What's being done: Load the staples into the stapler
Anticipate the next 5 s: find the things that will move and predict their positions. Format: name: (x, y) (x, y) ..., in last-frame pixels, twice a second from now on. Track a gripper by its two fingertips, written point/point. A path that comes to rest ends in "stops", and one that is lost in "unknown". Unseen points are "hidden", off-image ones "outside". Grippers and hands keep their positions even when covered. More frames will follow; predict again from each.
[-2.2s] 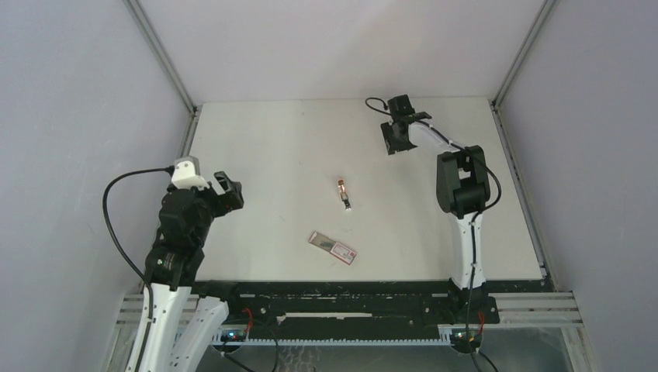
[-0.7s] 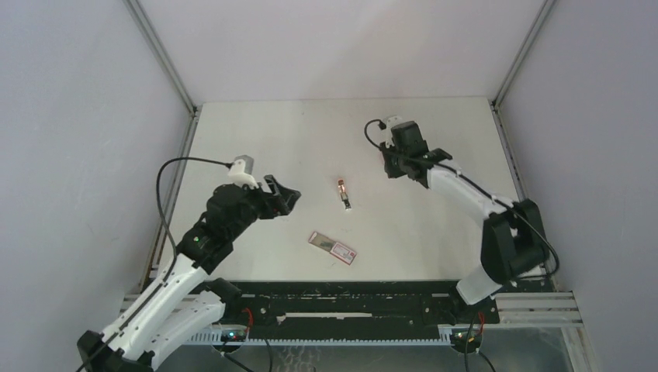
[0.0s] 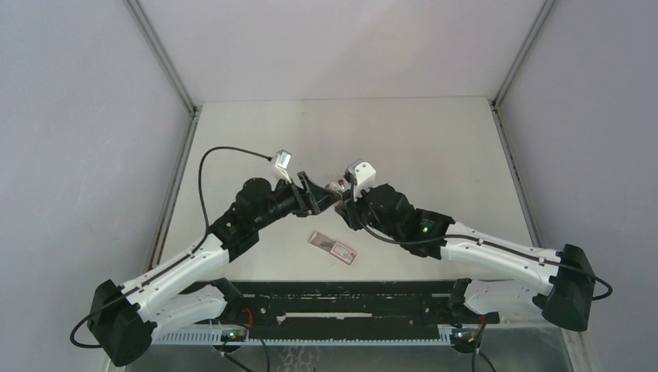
pink and white stapler: (335, 191) (335, 191) (333, 202) (334, 223) (335, 229) (336, 226) (343, 216) (343, 205) (343, 201) (342, 201) (340, 207)
robot's left gripper: (326, 197)/(340, 195) (334, 194)/(335, 194) (330, 203)/(332, 203) (333, 225)/(334, 227) (334, 227)/(335, 230) (332, 221)/(336, 230) (317, 208)/(332, 228) (325, 204)/(342, 227) (327, 195)/(345, 217) (315, 192)/(333, 208) (306, 189)/(325, 203)
robot's right gripper: (338, 207)/(341, 205) (336, 206)/(340, 204) (342, 210)/(361, 189) (342, 236)/(349, 218) (337, 244)/(338, 236) (338, 241)/(339, 236) (342, 231)/(344, 228) (342, 222)/(344, 221) (339, 219)/(342, 219) (338, 219)/(341, 219) (340, 228)/(342, 228)

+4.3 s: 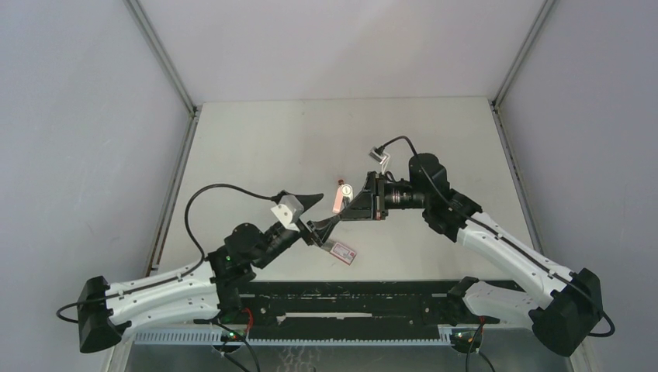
pink and white stapler: (342, 198) (341, 205) (339, 212) (338, 208) (330, 204) (324, 204) (323, 208) (323, 207) (319, 198) (323, 197) (329, 200)
robot's left gripper: (324, 194)/(341, 212) (308, 190)/(327, 204) (302, 188)/(324, 200) (290, 195)/(312, 199) (314, 203)/(327, 209) (328, 206)/(337, 212) (327, 201)/(333, 204) (331, 201)/(332, 202) (320, 196)/(325, 196) (319, 196)/(325, 195) (325, 197)/(331, 196)
robot's right gripper: (338, 218)/(341, 218) (339, 224)/(341, 225) (341, 244)/(343, 244) (338, 237)/(341, 237) (327, 232)/(330, 232) (322, 234)/(324, 232) (321, 237)/(323, 236) (322, 236)/(323, 234) (345, 223)/(355, 217) (369, 222)/(388, 219) (375, 223)/(395, 221)

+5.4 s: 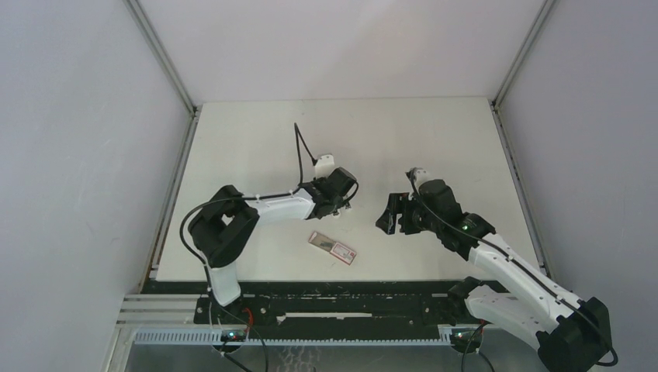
robot's left gripper: (330, 198)/(336, 197) (331, 200)/(337, 198) (331, 197)/(345, 194) (310, 191)/(334, 189) (251, 178)/(276, 174) (217, 177)/(247, 173) stops
robot's right gripper: (378, 223)/(398, 220) (381, 224)/(401, 222) (382, 223)/(402, 222) (372, 231)/(386, 225) (335, 244)/(342, 237) (323, 241)/(326, 236) (327, 245)/(330, 239) (327, 248)/(329, 242) stops

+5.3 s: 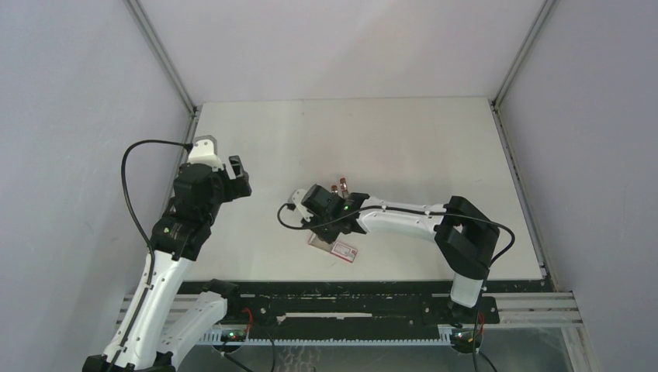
robot's right gripper: (323, 236)/(324, 234) (330, 230)/(332, 228) (357, 224)/(359, 223) (362, 222)/(370, 218) (365, 222)/(371, 219) (367, 221)/(371, 219) (367, 223)/(370, 221) (369, 220)/(372, 219) (354, 204)/(357, 203) (345, 196)/(347, 195) (347, 197)/(349, 197)

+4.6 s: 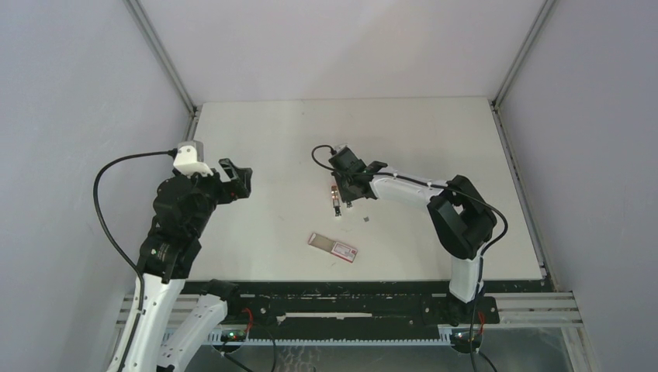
robot's left gripper: (221, 172)/(249, 168) (220, 173)/(249, 169) (220, 173)/(249, 169) (220, 172)/(248, 168) (219, 172)/(248, 168) (219, 174)/(247, 169) (219, 174)/(248, 169) (220, 174)/(248, 169) (220, 174)/(247, 168) (221, 174)/(248, 168) (279, 189)/(297, 186)
robot's right gripper: (345, 196)/(348, 196) (347, 197)/(350, 197) (348, 198)/(350, 197) (347, 198)/(351, 197) (345, 199)/(353, 196) (349, 192)/(358, 189) (363, 217)/(372, 215) (362, 220)/(370, 217) (363, 217)/(368, 216) (364, 217)/(367, 216) (359, 201)/(362, 200)

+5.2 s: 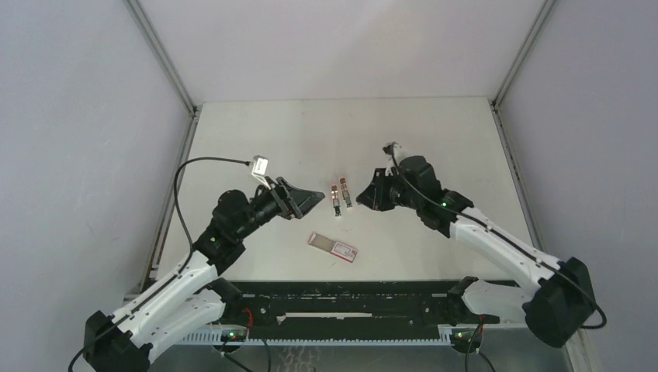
robot's left gripper: (311, 192)/(323, 193) (337, 199)/(341, 204) (346, 201)/(346, 205) (346, 200)/(346, 202) (347, 201)/(347, 202) (347, 201)/(347, 202) (347, 207)/(348, 207) (359, 221)/(361, 221) (361, 230)/(363, 230) (362, 232)/(368, 233) (365, 232)/(376, 235)
robot's right gripper: (357, 199)/(360, 199) (348, 190)/(349, 189) (345, 193)/(346, 192) (344, 196)/(344, 195) (343, 196)/(343, 195) (342, 196)/(343, 194) (364, 182)/(370, 178) (391, 195)/(404, 196) (396, 200)/(409, 200) stops

